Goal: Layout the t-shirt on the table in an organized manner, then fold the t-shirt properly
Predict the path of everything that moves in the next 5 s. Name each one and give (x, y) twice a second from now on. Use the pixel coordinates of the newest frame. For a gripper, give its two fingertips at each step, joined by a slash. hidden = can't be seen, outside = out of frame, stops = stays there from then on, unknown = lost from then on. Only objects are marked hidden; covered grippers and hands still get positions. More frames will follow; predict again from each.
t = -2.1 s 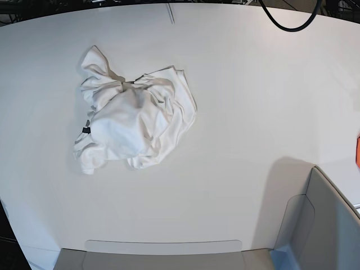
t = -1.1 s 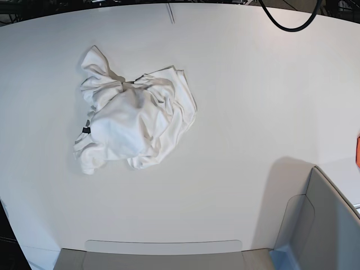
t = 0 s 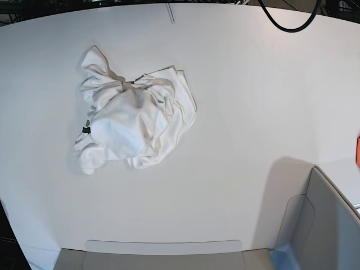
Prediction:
robot's left gripper: outside outside outside outside outside outside outside (306, 19)/(305, 19) (287, 54)/(282, 55) (268, 87)/(257, 87) (268, 93)/(256, 93)
robot's right gripper: (118, 2)/(117, 2) outside outside outside outside outside (113, 8)/(113, 8) (102, 31)/(101, 31) (111, 51)/(105, 52) (112, 72)/(101, 72) (81, 76)/(71, 74)

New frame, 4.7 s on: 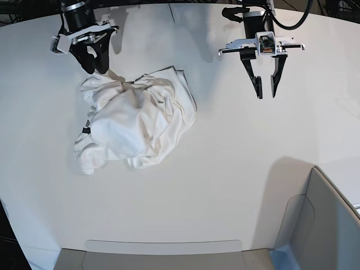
white printed t-shirt: (134, 116) (134, 116) (134, 116) (134, 116) (135, 117) (139, 122) (141, 128) (135, 130) (128, 125) (133, 133) (142, 140)
robot's left gripper: (268, 89)/(256, 90) (268, 97)/(257, 97) (268, 100)/(257, 100) (268, 100)/(257, 101) (268, 99)/(256, 100) (264, 95)/(253, 96) (200, 94)/(188, 89) (167, 89)/(153, 78) (171, 96)/(158, 87) (167, 100)/(164, 97) (233, 140)/(232, 140)
robot's right gripper: (97, 74)/(87, 73) (83, 77)/(72, 76) (96, 80)/(84, 81) (109, 77)/(97, 79) (111, 77)/(109, 77) (114, 118)/(112, 119) (90, 175)/(88, 175) (64, 165)/(62, 165) (51, 133)/(49, 132) (53, 121)/(52, 120) (71, 151)/(69, 150)

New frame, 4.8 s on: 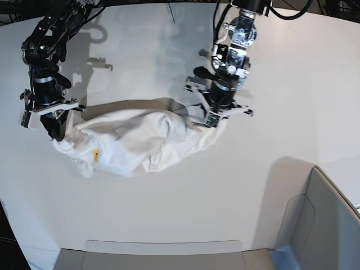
white printed t-shirt: (137, 140) (149, 141) (161, 142) (161, 142) (161, 141) (160, 142) (161, 144) (176, 161) (194, 175) (200, 172) (192, 166)
robot's left gripper: (204, 120)/(203, 120) (278, 174)/(277, 174) (259, 137)/(252, 135) (256, 116)/(241, 107) (248, 118)/(234, 109) (244, 121)/(231, 112) (234, 116)/(234, 116) (287, 165)/(286, 164) (336, 179)/(335, 179) outside (285, 193)/(284, 193)
robot's right gripper: (56, 136)/(54, 135) (85, 183)/(83, 183) (88, 172)/(86, 172) (91, 164)/(88, 164) (91, 156)/(89, 157) (92, 154)/(89, 154) (93, 154)/(90, 154) (84, 203)/(81, 203) (118, 228)/(115, 229) (92, 233)/(89, 233) (98, 213)/(97, 213)

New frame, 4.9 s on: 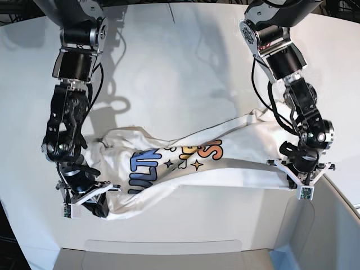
white printed t-shirt: (192, 165) (191, 171) (189, 176) (188, 178) (188, 178) (188, 178) (188, 179) (189, 179) stops
robot's left gripper: (290, 186)/(290, 186) (284, 218)/(280, 219) (292, 200)/(277, 201) (292, 161)/(277, 159) (274, 138)/(259, 132) (274, 138)/(259, 131) (274, 138)/(259, 131) (274, 138)/(259, 131) (274, 138)/(259, 132) (272, 137)/(257, 131) (273, 140)/(262, 136)
robot's right gripper: (99, 216)/(97, 216) (96, 237)/(94, 237) (108, 223)/(96, 222) (118, 175)/(106, 177) (113, 140)/(101, 139) (93, 144)/(84, 139) (105, 146)/(98, 140) (118, 157)/(112, 152) (125, 160)/(124, 160) (117, 183)/(117, 183) (116, 174)/(116, 174)

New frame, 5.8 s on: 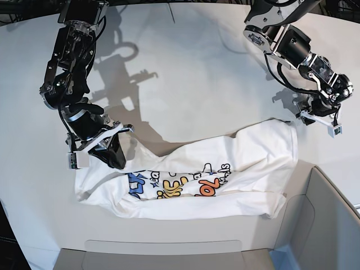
white printed t-shirt: (190, 174) (190, 173) (190, 173) (190, 173) (190, 173) (190, 173) (192, 174) (203, 174) (208, 164) (205, 140) (200, 127)
robot's left gripper: (312, 116)/(298, 121) (313, 111)/(300, 118) (306, 122)/(292, 126) (308, 138)/(293, 143) (297, 129)/(284, 135) (287, 132)/(277, 137) (290, 133)/(289, 133) (349, 183)/(348, 184) (338, 114)/(336, 114) (332, 86)/(331, 87) (325, 84)/(324, 84)
robot's right gripper: (117, 167)/(117, 167) (117, 166)/(116, 166) (118, 166)/(117, 166) (119, 163)/(118, 163) (116, 163)/(116, 163) (117, 163)/(116, 163) (103, 186)/(103, 186) (84, 239)/(83, 239) (98, 158)/(98, 159) (105, 105)/(104, 105) (132, 48)/(131, 48)

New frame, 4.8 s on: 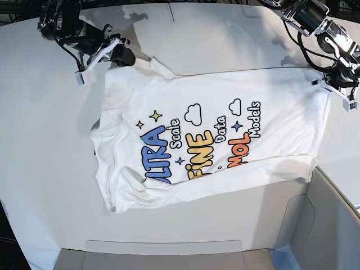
white printed t-shirt: (201, 129) (200, 123) (200, 118) (200, 114) stops
robot's left gripper: (327, 85)/(326, 85) (325, 85)/(324, 85) (328, 80)/(320, 81) (328, 77)/(318, 79) (328, 78)/(318, 79) (329, 78)/(319, 79) (330, 84)/(320, 86) (328, 86)/(318, 88) (330, 87)/(320, 89) (346, 97)/(337, 101) (343, 115)/(333, 119)
robot's right gripper: (129, 65)/(128, 65) (146, 46)/(146, 47) (159, 26)/(159, 26) (149, 18)/(148, 18) (154, 23)/(151, 25) (130, 66)/(127, 67) (129, 85)/(126, 86) (139, 83)/(135, 86) (143, 91)/(139, 93) (143, 97)/(139, 99) (143, 111)/(139, 113)

